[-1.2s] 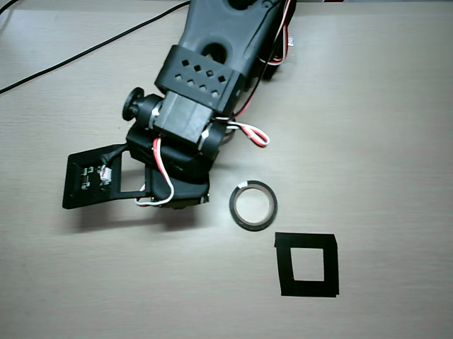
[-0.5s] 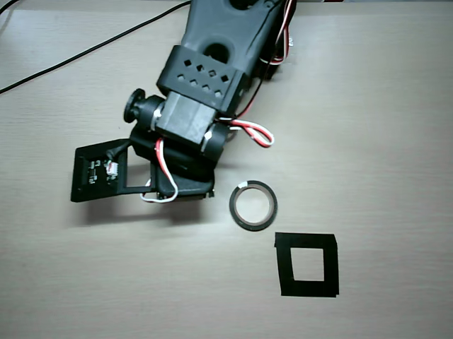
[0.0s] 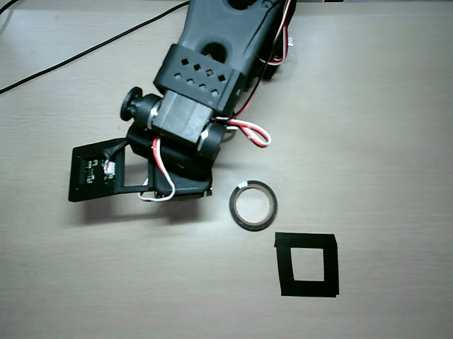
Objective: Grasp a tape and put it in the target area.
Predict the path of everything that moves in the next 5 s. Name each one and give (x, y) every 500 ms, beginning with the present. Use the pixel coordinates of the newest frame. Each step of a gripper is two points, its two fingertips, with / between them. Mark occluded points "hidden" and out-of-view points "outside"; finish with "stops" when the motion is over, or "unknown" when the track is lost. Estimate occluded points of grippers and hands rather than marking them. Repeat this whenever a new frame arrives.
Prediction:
black tape roll: (253, 206) (253, 206) (253, 206) (253, 206) (255, 206) (256, 206) hidden hidden hidden hidden (318, 266)
black robot gripper: (190, 160)/(190, 167) (199, 159)/(202, 178) (228, 161)/(234, 183) (251, 169)/(259, 190) (249, 177)/(255, 193) (265, 196)/(269, 204) (301, 235)/(306, 242) (308, 244)/(313, 251) (306, 242)/(313, 252) (293, 241)/(305, 260) (230, 239)/(238, 259)

